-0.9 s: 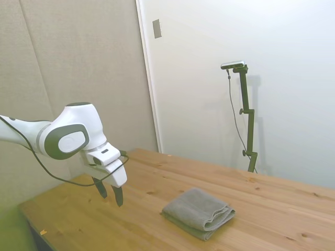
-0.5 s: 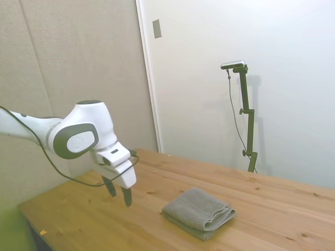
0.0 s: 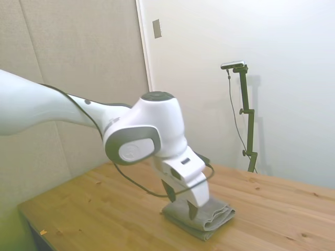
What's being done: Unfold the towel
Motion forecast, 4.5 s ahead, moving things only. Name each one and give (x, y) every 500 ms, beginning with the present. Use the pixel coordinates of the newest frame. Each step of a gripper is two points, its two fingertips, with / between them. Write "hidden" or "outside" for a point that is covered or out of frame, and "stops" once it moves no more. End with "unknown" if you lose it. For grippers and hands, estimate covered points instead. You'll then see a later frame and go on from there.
gray towel: (198, 213) (198, 213) (198, 213) (198, 213) (198, 213) (198, 213) (197, 210) (184, 199) (179, 199) (176, 203)
robot gripper: (173, 202)/(192, 220) (178, 206)/(197, 224) (183, 210)/(202, 229) (187, 214)/(204, 231) (190, 217)/(203, 229) (195, 218)/(200, 222) (185, 192)/(189, 193) (155, 167)/(158, 167) (140, 168)/(145, 170) (130, 176)/(138, 179)

